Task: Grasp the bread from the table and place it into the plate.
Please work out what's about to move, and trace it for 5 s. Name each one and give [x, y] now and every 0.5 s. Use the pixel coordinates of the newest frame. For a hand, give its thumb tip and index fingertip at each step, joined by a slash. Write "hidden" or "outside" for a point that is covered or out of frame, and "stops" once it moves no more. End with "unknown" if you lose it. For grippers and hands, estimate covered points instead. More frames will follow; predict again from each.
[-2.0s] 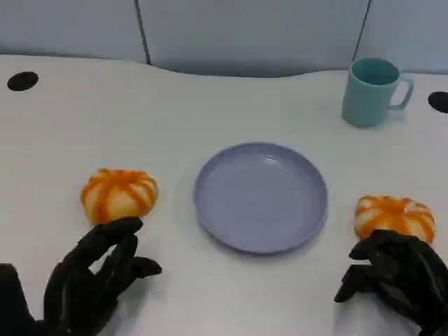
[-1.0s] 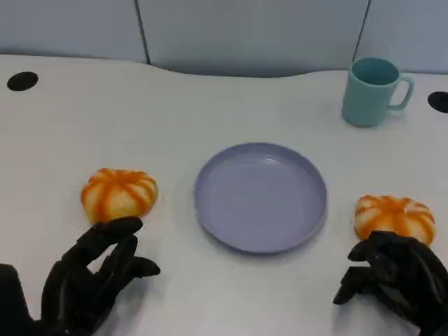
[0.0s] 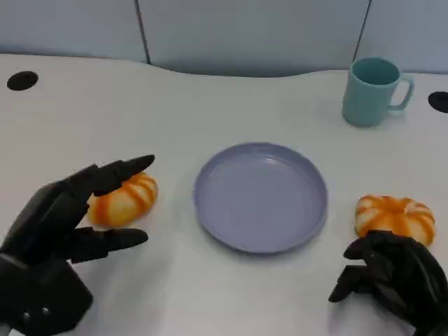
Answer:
orange striped bread roll: [120, 197] [120, 197] [120, 197] [120, 197] [120, 197] [120, 197] [120, 197] [122, 199] [127, 195] [135, 173] [155, 149]
left robot hand: [146, 237]/[153, 159] [142, 226]/[150, 154] [139, 215]/[147, 149] [136, 209]/[144, 150] [132, 211]/[140, 160] [128, 213]/[136, 170] [126, 215]/[133, 178] [125, 218]/[133, 182] [127, 217]/[137, 181] [134, 201]/[145, 161] [153, 180]/[165, 136]
right robot hand: [331, 300]/[345, 255] [331, 300]/[345, 255] [330, 300]/[344, 255] [331, 303]/[346, 258] [336, 308]/[351, 263] [340, 314]/[355, 268] [342, 317]/[359, 271] [343, 316]/[359, 271] [342, 315]/[359, 270] [340, 314]/[357, 270] [336, 313]/[354, 270]

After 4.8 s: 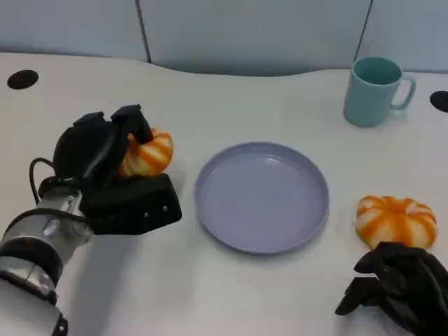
orange striped bread roll: [138, 152] [181, 144] [224, 141] [254, 157] [263, 175] [266, 187] [266, 195] [267, 204] [267, 209] stops
left robot hand: [137, 184]/[148, 139] [178, 174]/[191, 132] [219, 169]/[234, 129] [247, 186]/[266, 146] [257, 198]/[276, 164] [261, 195]/[277, 161] [260, 177]/[276, 135] [259, 159]/[274, 108] [242, 150]/[257, 94] [213, 153]/[216, 106] [199, 184]/[183, 140]
right robot hand: [337, 313]/[356, 270] [334, 314]/[351, 270] [330, 314]/[347, 269] [327, 315]/[341, 269] [324, 317]/[338, 270] [324, 317]/[337, 269] [325, 315]/[338, 268] [327, 314]/[340, 267] [328, 312]/[341, 265] stops

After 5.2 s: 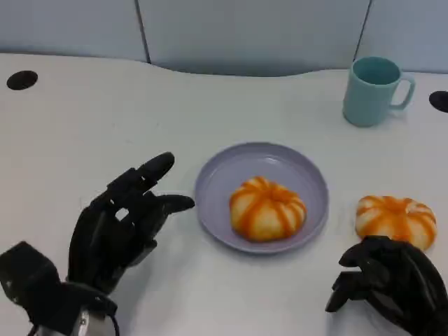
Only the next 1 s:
left robot hand: [193, 203]/[171, 157] [153, 236]/[164, 209] [140, 245]/[150, 233]

